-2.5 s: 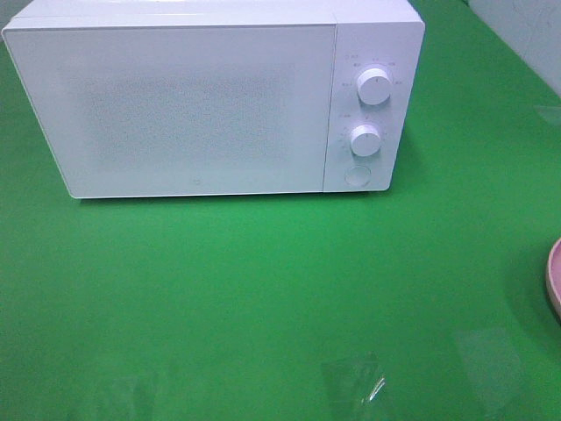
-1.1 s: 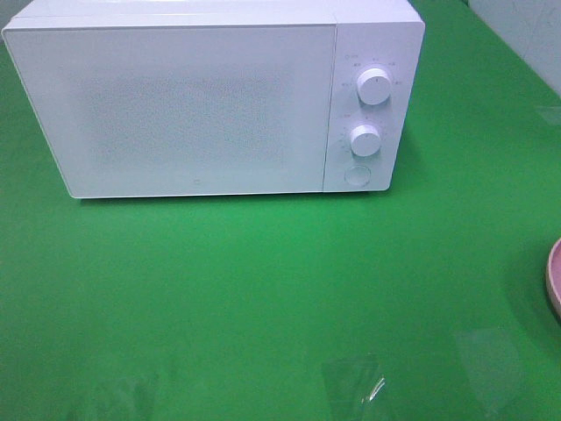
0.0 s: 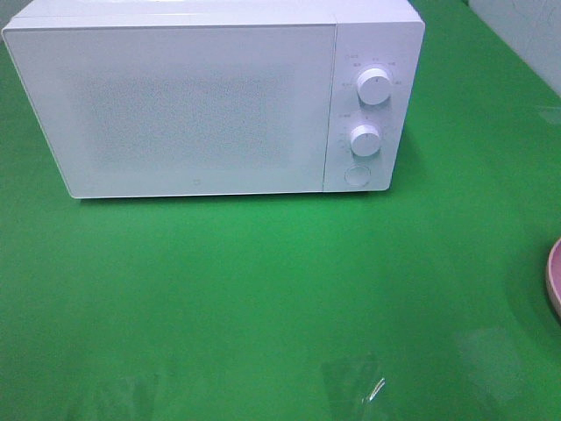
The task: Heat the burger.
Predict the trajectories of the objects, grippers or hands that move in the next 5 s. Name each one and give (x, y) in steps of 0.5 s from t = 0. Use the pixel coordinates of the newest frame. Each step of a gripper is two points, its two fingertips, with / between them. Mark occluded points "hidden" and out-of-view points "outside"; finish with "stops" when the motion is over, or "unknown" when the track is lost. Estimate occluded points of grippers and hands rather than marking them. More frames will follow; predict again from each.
black robot gripper: outside outside (414, 102)/(422, 102) (387, 132)/(396, 132) (364, 164)/(372, 163) (380, 167)/(382, 162) (388, 173)/(387, 166) (377, 190)/(376, 183) (363, 196)/(362, 190) (368, 175)/(368, 169) (357, 178)/(357, 172)

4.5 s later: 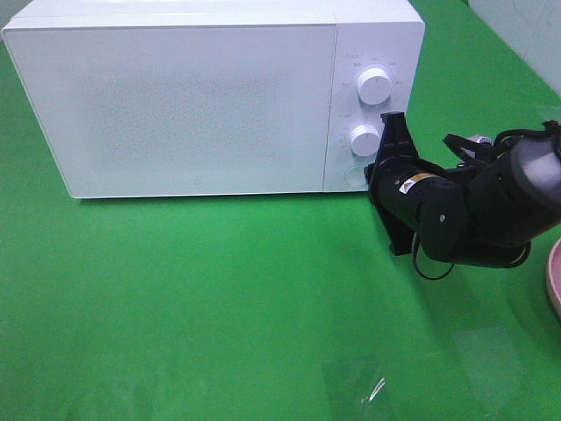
white microwave door: (181, 112) (181, 112) (181, 112) (181, 112) (180, 124) (144, 171) (129, 182) stops
black robot gripper: (368, 175)/(368, 169) (357, 178)/(357, 172) (353, 179)/(353, 173) (355, 177)/(355, 171) (355, 176)/(355, 170) (354, 176)/(354, 170) (355, 176)/(355, 169) (333, 192)/(333, 186) (343, 197)/(347, 193) (408, 239)/(416, 236) (474, 263)/(508, 255)

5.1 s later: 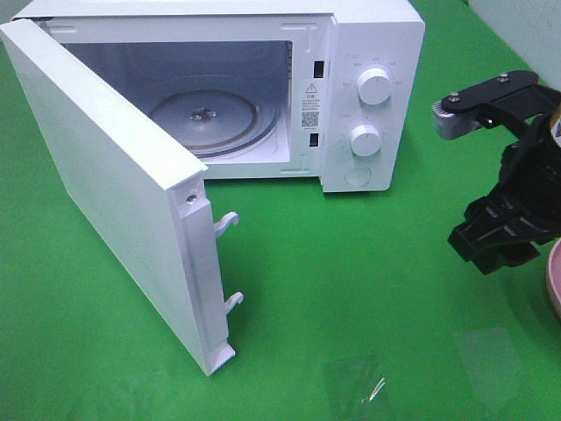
black robot gripper: (486, 267)/(528, 257) (512, 266)/(540, 258) (538, 266)/(553, 258) (548, 275)/(559, 267) (533, 297)/(559, 285) (531, 311)/(559, 293) (543, 313)/(559, 293) (544, 320)/(559, 296) (552, 322)/(559, 300) (559, 311)/(559, 298) (559, 289)/(559, 277)

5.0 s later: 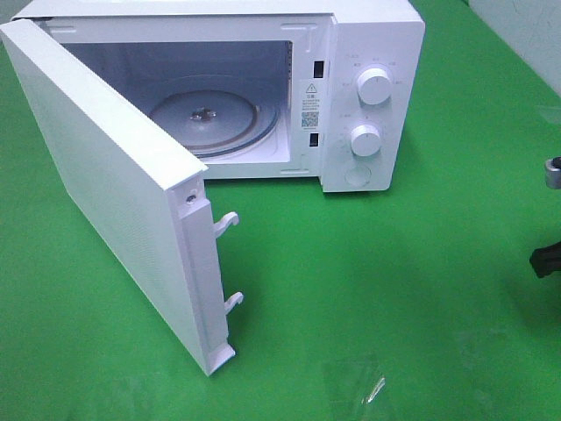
pink plate: hidden hidden hidden hidden hidden hidden (559, 232) (559, 245) (559, 253) stops
black robot gripper: (559, 289)/(559, 277) (559, 285)/(559, 273) (559, 285)/(559, 273) (559, 285)/(559, 273) (559, 282)/(559, 270) (559, 280)/(559, 268) (559, 277)/(559, 265) (559, 292)/(559, 278) (559, 302)/(559, 288) stops

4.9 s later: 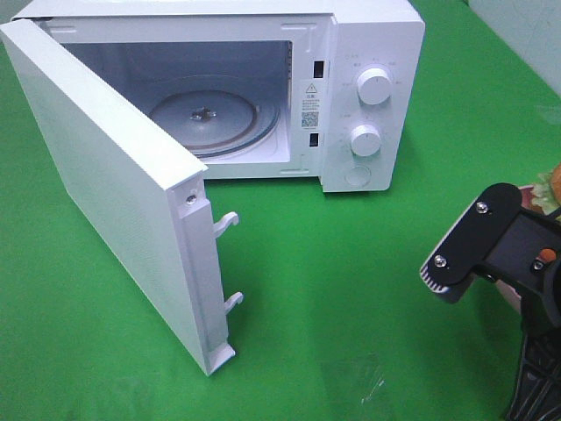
pink plate: (559, 256) (559, 241) (543, 227) (490, 212) (452, 209) (414, 207) (383, 207) (365, 210) (347, 197) (330, 184) (286, 177)
burger: (559, 204) (559, 191) (539, 178) (475, 167) (428, 165) (380, 163) (344, 164) (326, 170) (310, 159) (294, 147) (248, 144)
black robot gripper: (559, 307)/(559, 293) (555, 293)/(559, 279) (538, 278)/(542, 264) (505, 262)/(509, 247) (480, 256)/(484, 241) (456, 250)/(459, 235) (437, 246)/(441, 231) (427, 244)/(431, 229) (411, 228)/(415, 214) (394, 212)/(399, 198) (342, 203)/(346, 189)

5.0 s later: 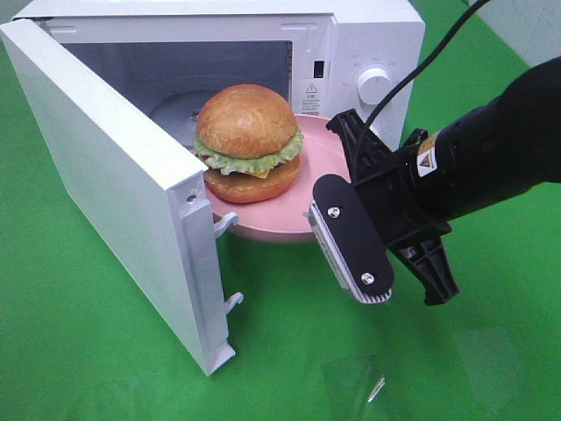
pink plate: (286, 177) (247, 161) (227, 154) (218, 148) (216, 140) (216, 130) (216, 121) stops
burger: (248, 144) (217, 131) (196, 126) (186, 123) (187, 113) (191, 102) (195, 90) stops
black robot gripper: (342, 203)/(346, 189) (295, 182)/(300, 169) (271, 171)/(275, 159) (253, 164)/(257, 152) (243, 158)/(247, 146) (234, 151)/(237, 140) (225, 144)/(228, 133) (223, 142)/(226, 130) (239, 152)/(242, 129) (266, 170)/(269, 128) (294, 189)/(296, 127)

